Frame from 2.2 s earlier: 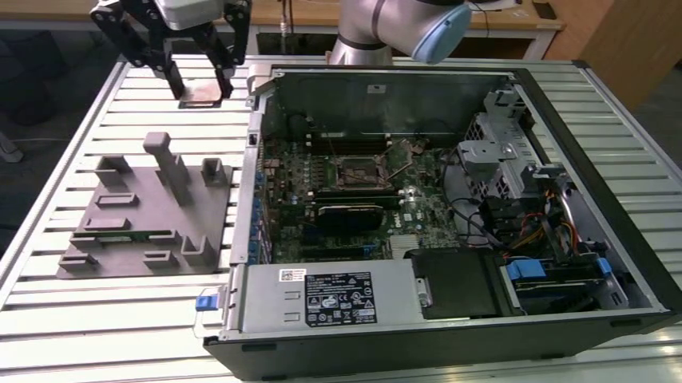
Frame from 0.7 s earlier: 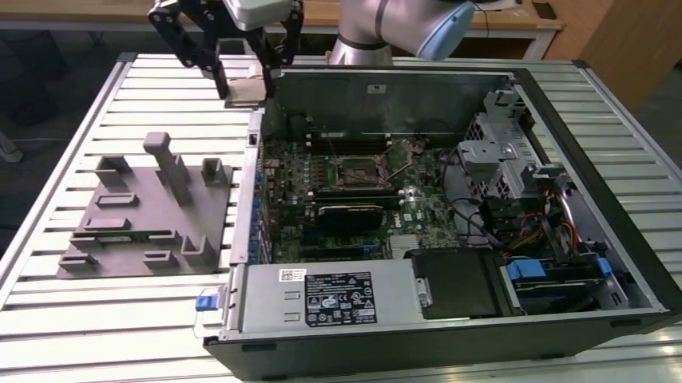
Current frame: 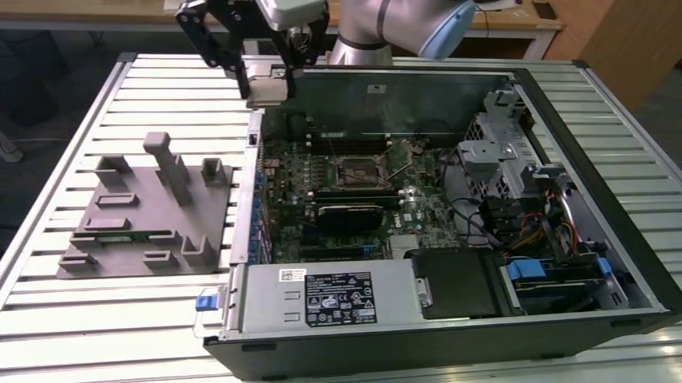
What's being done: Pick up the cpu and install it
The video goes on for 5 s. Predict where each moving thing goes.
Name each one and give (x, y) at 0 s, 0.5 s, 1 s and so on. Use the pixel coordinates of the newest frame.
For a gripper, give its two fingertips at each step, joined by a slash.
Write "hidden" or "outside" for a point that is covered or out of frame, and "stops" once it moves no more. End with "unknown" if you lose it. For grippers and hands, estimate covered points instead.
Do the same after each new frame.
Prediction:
square silver CPU: (267, 93) (282, 92) (296, 91) (310, 91) (323, 91) (336, 91) (343, 92) (348, 93) (353, 94) (358, 94) (360, 96)
gripper: (290, 94)/(251, 94) (304, 94)/(265, 95) (318, 94)/(279, 95) (331, 94)/(293, 95) (344, 94)/(306, 95) (356, 94)/(318, 95) (369, 94)/(331, 95) (376, 94)/(339, 95) stops

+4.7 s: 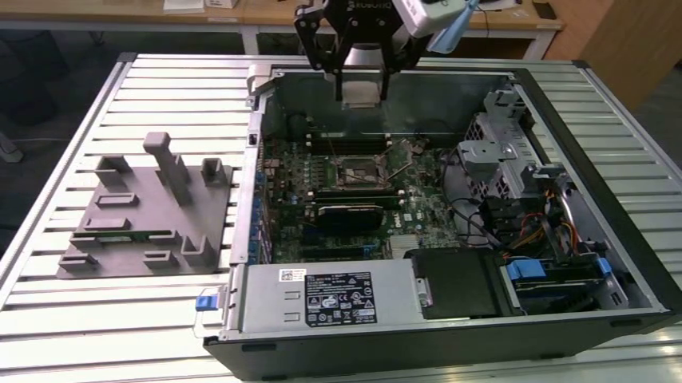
square silver CPU: (360, 95) (360, 97) (361, 99) (361, 102) (361, 104) (361, 108) (361, 112) (360, 117) (360, 121) (360, 125) (360, 129)
gripper: (379, 96)/(342, 97) (380, 98)/(343, 98) (380, 99)/(344, 99) (380, 101)/(344, 102) (379, 105)/(344, 106) (379, 110)/(344, 111) (378, 115)/(344, 115) (378, 119)/(344, 119) (377, 123)/(344, 123) (376, 126)/(344, 127) (376, 130)/(344, 130)

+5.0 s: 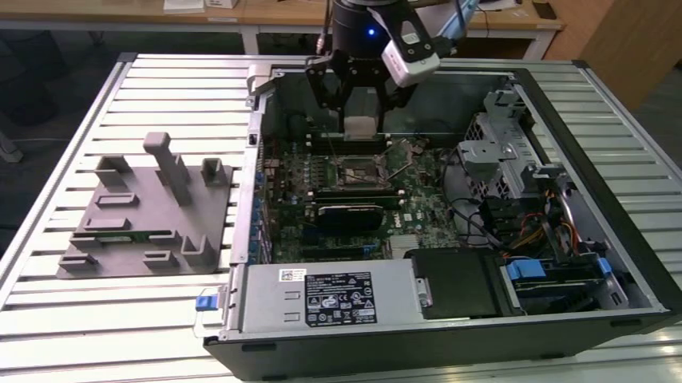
square silver CPU: (360, 129) (360, 132) (361, 135) (363, 138) stops
gripper: (376, 130)/(344, 130) (376, 133)/(344, 133) (377, 136)/(346, 137) (378, 139)/(348, 140) stops

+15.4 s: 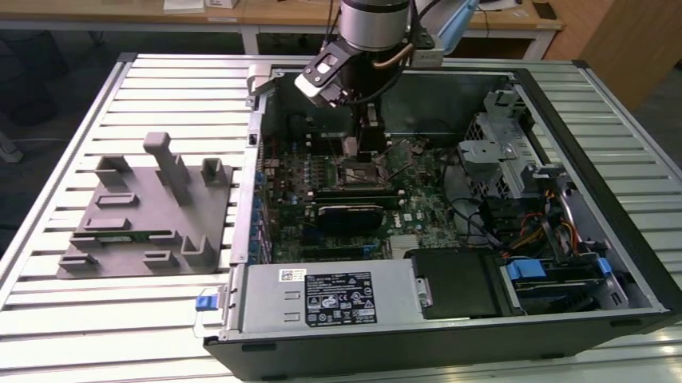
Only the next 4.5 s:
square silver CPU: (358, 147) (360, 148) (361, 149) (361, 150) (362, 152) (363, 154) (364, 156) stops

